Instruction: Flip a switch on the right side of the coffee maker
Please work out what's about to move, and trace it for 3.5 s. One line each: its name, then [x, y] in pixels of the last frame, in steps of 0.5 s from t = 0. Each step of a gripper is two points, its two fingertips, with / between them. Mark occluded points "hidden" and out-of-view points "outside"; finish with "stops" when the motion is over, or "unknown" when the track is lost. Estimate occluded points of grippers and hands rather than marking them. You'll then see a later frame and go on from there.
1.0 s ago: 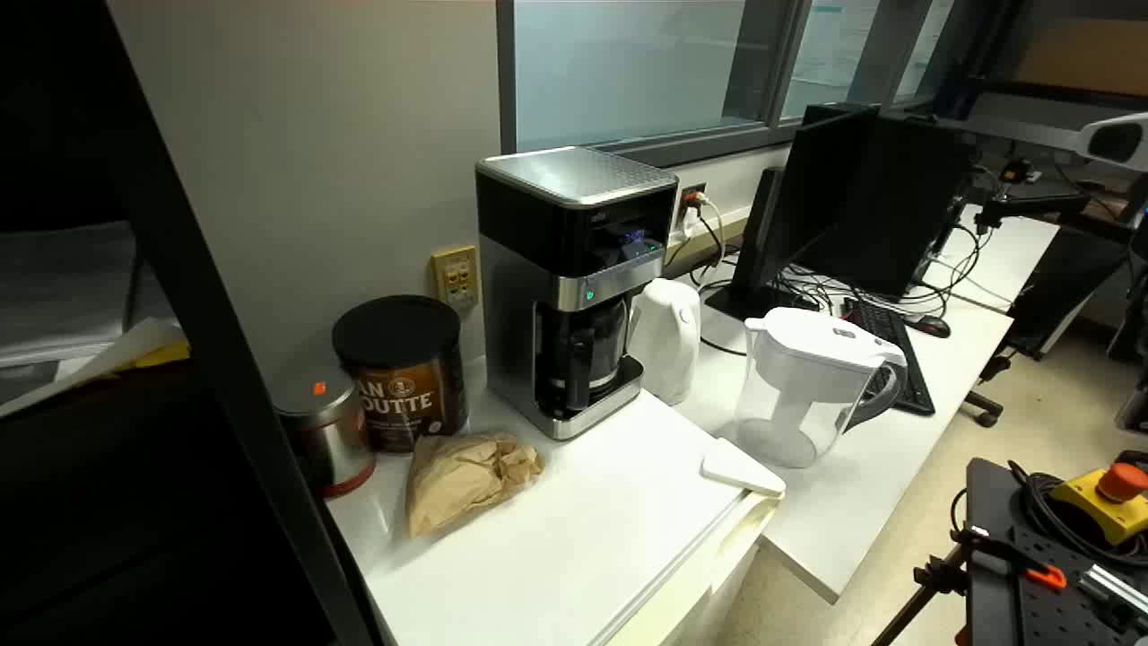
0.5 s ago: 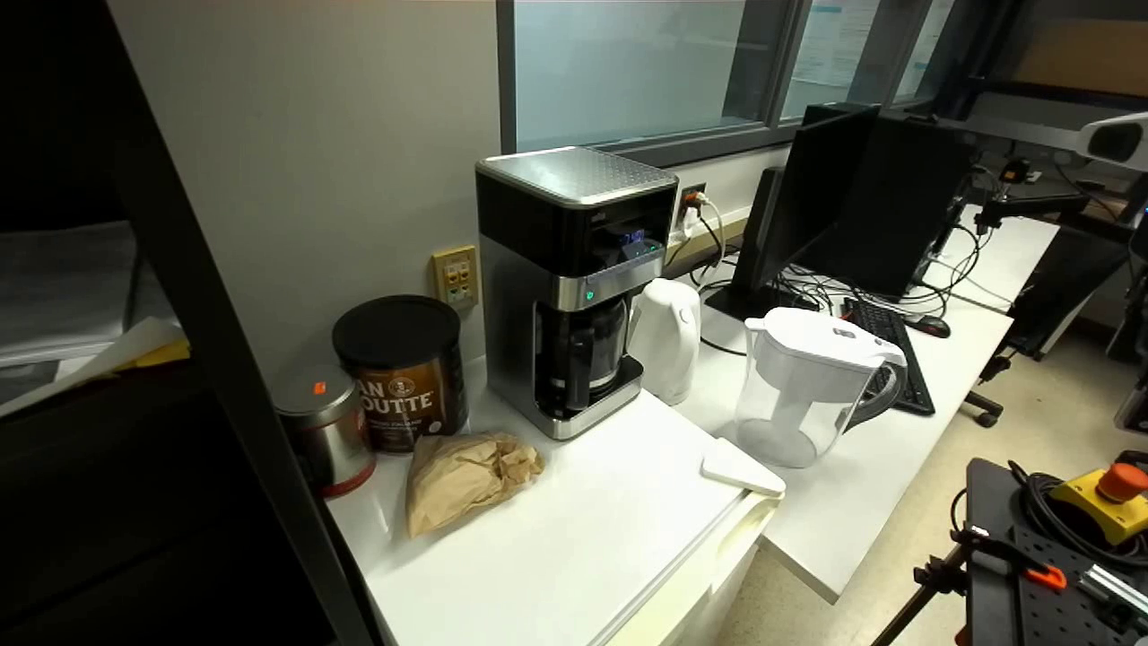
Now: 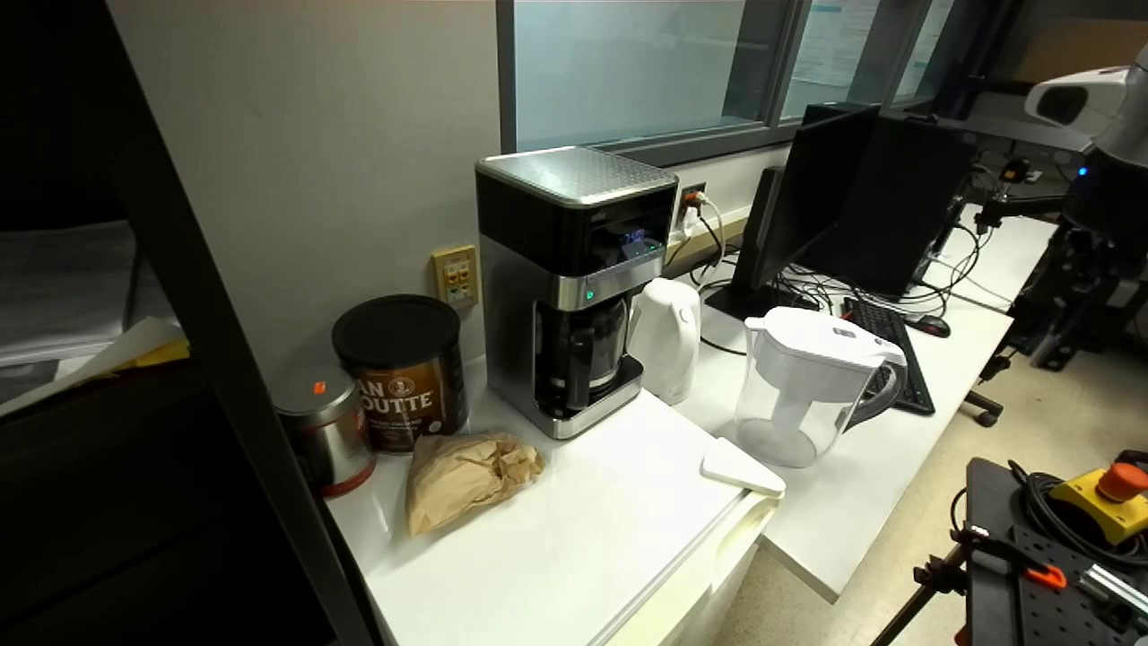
black robot gripper: [1035, 357]/[1046, 362] [890, 307]/[899, 311] [766, 282]/[775, 285] [703, 268]/[711, 272] [658, 257]/[664, 261] [638, 248]/[644, 254] [644, 258]/[649, 264] [688, 263]/[693, 270]

